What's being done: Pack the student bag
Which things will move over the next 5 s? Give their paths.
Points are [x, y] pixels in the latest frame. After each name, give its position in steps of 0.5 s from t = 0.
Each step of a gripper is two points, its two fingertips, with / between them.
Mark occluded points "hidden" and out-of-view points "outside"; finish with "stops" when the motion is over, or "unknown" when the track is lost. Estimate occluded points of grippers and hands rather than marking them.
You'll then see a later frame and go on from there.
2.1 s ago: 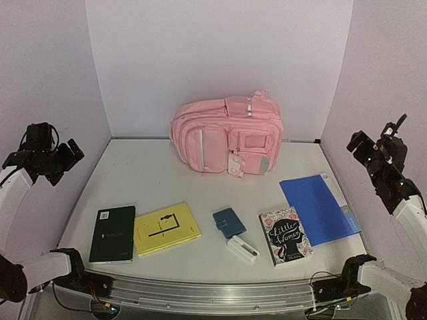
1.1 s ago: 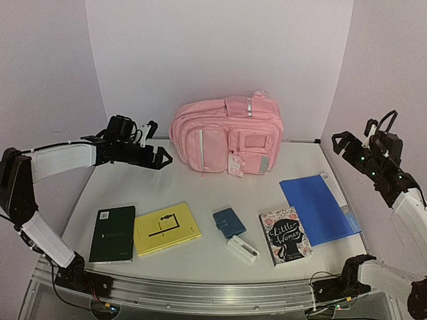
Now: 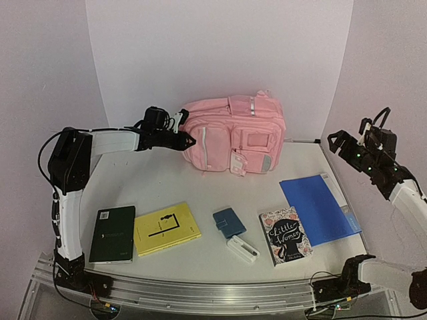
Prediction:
pink backpack: [232, 134] [218, 140] [203, 147] [191, 149] [181, 150] [185, 156] [204, 162] [218, 166] [218, 166] [218, 166] [214, 165]
robot's left gripper: [192, 142]/[195, 142] [186, 147]/[187, 147] [160, 158]/[161, 158] [153, 136]/[154, 136] [152, 135]/[153, 134] [149, 150]/[149, 150] [175, 154]/[176, 154] [163, 157]/[176, 150] [156, 175]/[170, 167] [164, 166]/[172, 161] [170, 171]/[170, 171]
robot's right gripper: [329, 137]/[348, 151] [324, 140]/[343, 152] [301, 151]/[319, 161] [260, 156]/[280, 162] [247, 159]/[267, 168] [249, 161]/[269, 171] [241, 168]/[261, 174] [247, 174]/[263, 179] [246, 189]/[262, 194] [249, 192]/[263, 199] [242, 198]/[250, 202]

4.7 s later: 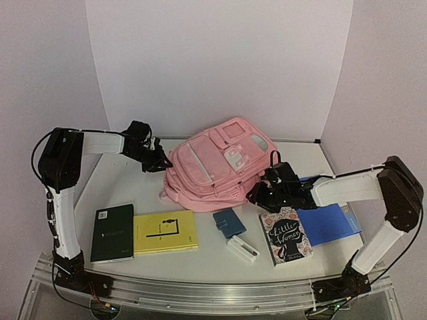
pink backpack: [218, 166] [212, 165] [208, 165] [208, 165] [209, 165] [208, 163] stops
robot's left gripper: [169, 168]/[172, 166] [169, 179]/[169, 179] [183, 190]/[192, 186] [154, 165]/[171, 156] [161, 167]/[176, 162] [170, 167]/[172, 166] [201, 187]/[205, 186] [169, 175]/[183, 169] [169, 184]/[178, 178] [180, 184]/[188, 183] [181, 183]/[189, 182]
robot's right gripper: [247, 196]/[259, 202] [241, 186]/[249, 189] [245, 159]/[260, 164] [243, 177]/[260, 187] [224, 199]/[240, 211] [217, 200]/[226, 206] [257, 171]/[266, 177] [244, 155]/[262, 160] [207, 187]/[221, 184] [209, 188]/[211, 187] [213, 185]/[213, 185]

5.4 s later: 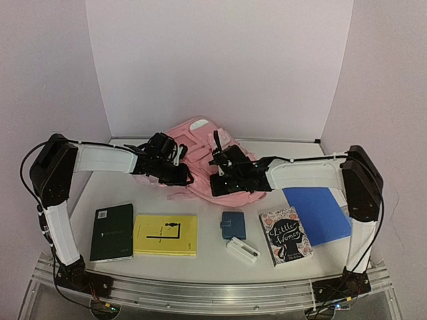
robot's left gripper: [186, 181]/[192, 181] [187, 184]/[193, 185] [186, 180]/[192, 181] [189, 181]/[189, 181] [205, 192]/[205, 192] [201, 190]/[209, 190] [163, 180]/[184, 174] [157, 170]/[176, 158] [165, 158]/[181, 149] [174, 152]/[175, 152] [167, 152]/[168, 152]
robot's right gripper: [215, 185]/[215, 185] [214, 184]/[214, 184] [214, 185]/[214, 185] [215, 185]/[215, 185] [213, 182]/[213, 182] [211, 180]/[217, 181] [212, 185]/[229, 189] [223, 190]/[243, 199] [229, 193]/[239, 198] [234, 189]/[234, 189] [239, 165]/[246, 168]

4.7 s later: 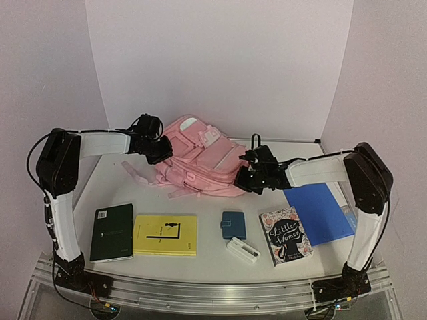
pink backpack: [202, 159] [203, 166] [204, 169] [204, 169] [203, 169] [202, 169] [201, 169] [196, 169] [189, 168] [180, 165] [178, 165]
robot's left gripper: [170, 155]/[171, 155] [167, 156]/[167, 155] [172, 156]/[172, 156] [173, 155]/[174, 154] [173, 153]/[174, 152] [171, 153]/[172, 152] [168, 153]/[169, 153] [164, 152]/[165, 152] [154, 153]/[155, 152] [142, 151]/[143, 151] [134, 148]/[151, 143]
robot's right gripper: [238, 182]/[238, 182] [243, 161]/[257, 167] [210, 181]/[224, 186] [200, 204]/[207, 207] [198, 199]/[207, 202] [203, 197]/[205, 198] [209, 200]/[210, 200] [218, 205]/[219, 205] [217, 207]/[217, 208] [216, 206]/[216, 206] [204, 210]/[213, 211]

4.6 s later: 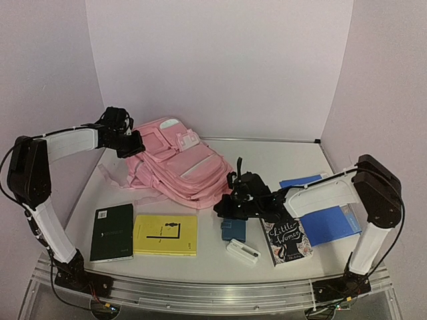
pink backpack: [178, 164] [178, 165] [179, 165] [179, 166] [180, 167] [180, 167] [178, 167] [177, 170] [177, 172] stops
robot's left gripper: [143, 149]/[144, 148] [139, 145]/[158, 142] [156, 165]/[175, 169] [184, 189]/[196, 199] [192, 191]/[202, 201] [200, 196]/[201, 196] [194, 192]/[194, 192] [180, 187]/[180, 188] [174, 190]/[180, 196] [205, 185]/[217, 195] [214, 188]/[217, 190]
robot's right gripper: [216, 208]/[216, 208] [198, 209]/[208, 210] [192, 208]/[196, 208] [201, 209]/[201, 209] [206, 210]/[206, 210] [210, 207]/[210, 207] [225, 190]/[225, 191] [234, 183]/[234, 183] [231, 188]/[231, 188] [233, 189]/[234, 189] [236, 188]/[236, 188]

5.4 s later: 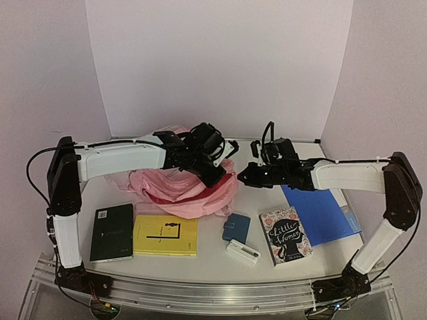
pink backpack: [181, 174] [185, 179] [187, 183] [189, 189] [171, 177] [159, 165] [159, 161] stops
small blue wallet: [236, 229] [236, 229] [236, 229] [236, 229] [236, 229] [236, 229] [236, 229] [232, 228] [230, 228] [230, 227] [223, 222]
white stapler: [243, 252] [243, 252] [243, 252] [243, 252] [243, 252] [243, 252] [243, 252] [240, 254] [237, 254] [234, 255] [227, 254]
Little Women book: [286, 236] [286, 236] [286, 236] [286, 236] [286, 236] [285, 236] [278, 238] [271, 240] [268, 240] [268, 239] [259, 232]
robot's left gripper: [217, 175]/[218, 176] [211, 164]/[211, 165] [206, 155]/[206, 156] [201, 148]/[201, 149] [179, 142]/[180, 142] [184, 154]/[197, 155] [216, 195]/[231, 189] [238, 227]/[251, 221] [242, 233]/[254, 226] [245, 227]/[256, 220] [239, 215]/[249, 208]
robot's right gripper: [240, 177]/[241, 177] [244, 166]/[244, 166] [237, 168]/[238, 168] [235, 164]/[237, 164] [260, 162]/[279, 169] [282, 215]/[304, 223] [281, 223]/[292, 229] [276, 224]/[284, 229] [274, 227]/[284, 233] [274, 227]/[282, 233] [267, 223]/[272, 228]

